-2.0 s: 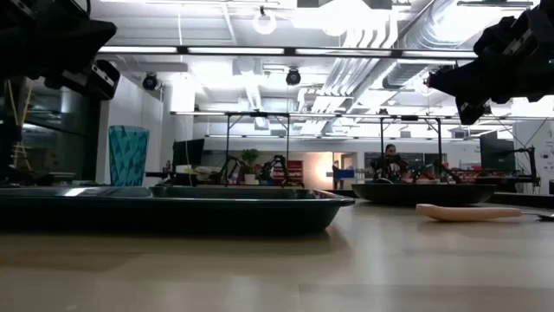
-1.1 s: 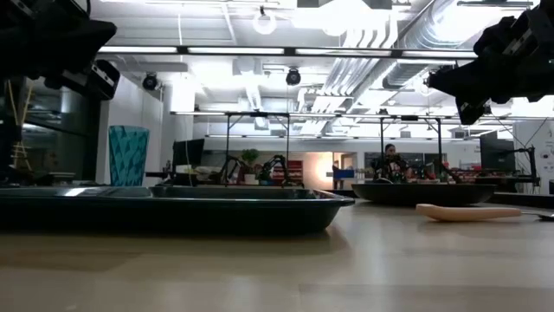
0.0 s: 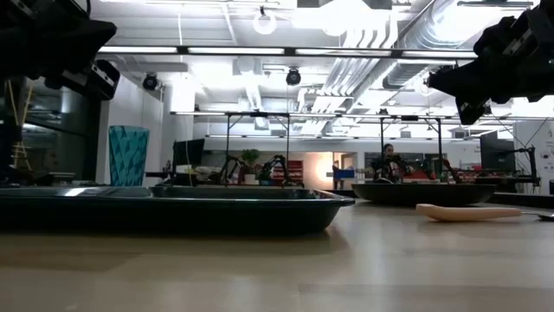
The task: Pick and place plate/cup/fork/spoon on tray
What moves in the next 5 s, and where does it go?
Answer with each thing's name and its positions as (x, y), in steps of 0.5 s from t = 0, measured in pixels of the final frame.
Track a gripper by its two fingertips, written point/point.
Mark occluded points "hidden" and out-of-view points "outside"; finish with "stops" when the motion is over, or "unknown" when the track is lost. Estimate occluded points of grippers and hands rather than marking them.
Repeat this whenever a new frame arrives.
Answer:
left gripper: (115, 29)/(113, 26) (115, 29)/(113, 26) (115, 29)/(113, 26) (115, 29)/(113, 26) (115, 29)/(113, 26) (117, 29)/(114, 26) (158, 63)/(156, 60) (197, 141)/(198, 138) (195, 191)/(198, 189) (199, 200)/(203, 198) (231, 196)/(235, 194)

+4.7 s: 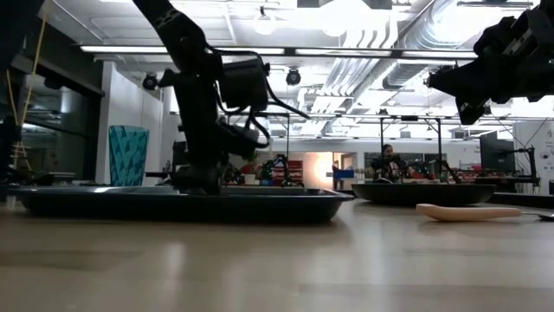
black baking tray: (180, 205) (173, 203) (166, 204) (155, 205) (152, 204) (152, 204) (153, 204) (158, 206) (183, 211) (190, 211) (197, 211)
left gripper: (208, 201)/(212, 198) (258, 192)/(261, 190) (275, 193)/(280, 190) (244, 179)/(250, 176) (263, 151)/(266, 149) (295, 176)/(298, 174) (315, 191)/(318, 189) (325, 198)/(330, 196) (353, 202)/(360, 199) (223, 193)/(229, 191) (94, 184)/(98, 182)

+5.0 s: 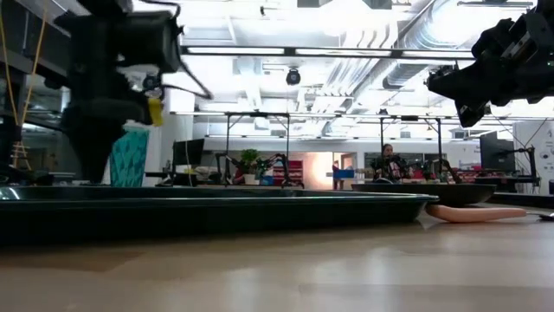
black baking tray: (197, 211) (190, 210) (191, 207) (197, 205) (194, 205) (186, 205) (164, 203) stops
left gripper: (94, 184)/(98, 182) (84, 192)/(89, 190) (110, 187)/(115, 184) (203, 170)/(208, 167) (252, 177)/(259, 174) (203, 202)/(210, 199) (174, 169)/(179, 166) (255, 95)/(257, 92) (243, 84)/(247, 83) (203, 90)/(210, 92) (162, 97)/(173, 100)

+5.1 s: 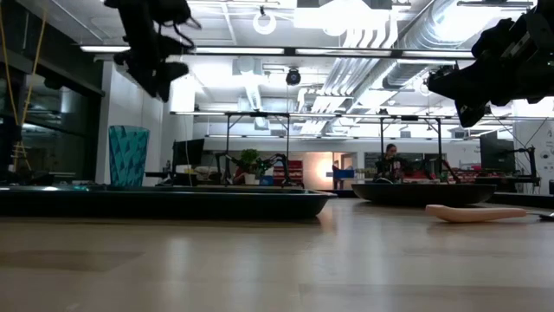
teal faceted cup: (128, 159) (128, 159) (126, 159) (126, 156) (145, 116) (109, 132) (109, 141) (114, 144) (109, 148) stops
left gripper: (154, 98)/(165, 102) (137, 124)/(149, 129) (135, 139)/(145, 143) (136, 150)/(143, 153) (150, 107)/(155, 108) (110, 122)/(113, 120) (110, 131)/(114, 128) (118, 134)/(122, 131) (115, 137)/(118, 134) (113, 140)/(117, 138) (108, 139)/(115, 138)

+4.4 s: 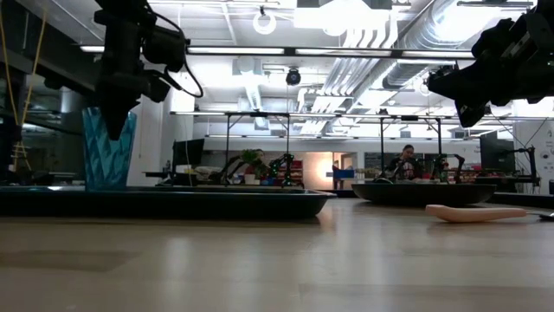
dark round plate: (424, 194) (424, 194) (424, 194) (424, 194) (424, 194) (424, 194) (424, 194) (424, 194) (427, 190) (433, 188) (437, 195)
left gripper: (113, 140)/(117, 138) (109, 139)/(115, 138) (110, 131)/(119, 130) (131, 98)/(140, 95) (191, 23)/(190, 20) (197, 15)/(194, 12) stops
right gripper: (427, 87)/(428, 81) (427, 87)/(428, 81) (427, 87)/(428, 81) (427, 87)/(428, 81) (427, 87)/(428, 81) (424, 83)/(426, 78) (430, 25)/(433, 22) (416, 97)/(417, 94) (403, 174)/(404, 170) (394, 185)/(397, 180) (386, 179)/(389, 175)

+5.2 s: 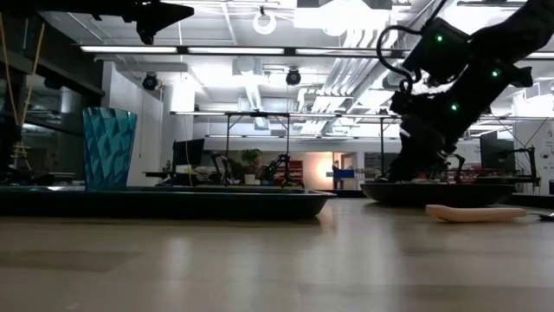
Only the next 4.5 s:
dark round plate: (437, 195) (437, 195) (438, 194) (379, 162) (310, 153) (227, 179) (221, 182) (216, 185) stops
right gripper: (390, 183)/(391, 178) (419, 200)/(417, 191) (426, 200)/(424, 193) (371, 150)/(370, 143) (308, 140)/(307, 132) (235, 188)/(233, 179) (221, 180)/(222, 174) (206, 172)/(210, 169) (248, 159)/(243, 157) (318, 162)/(314, 159)

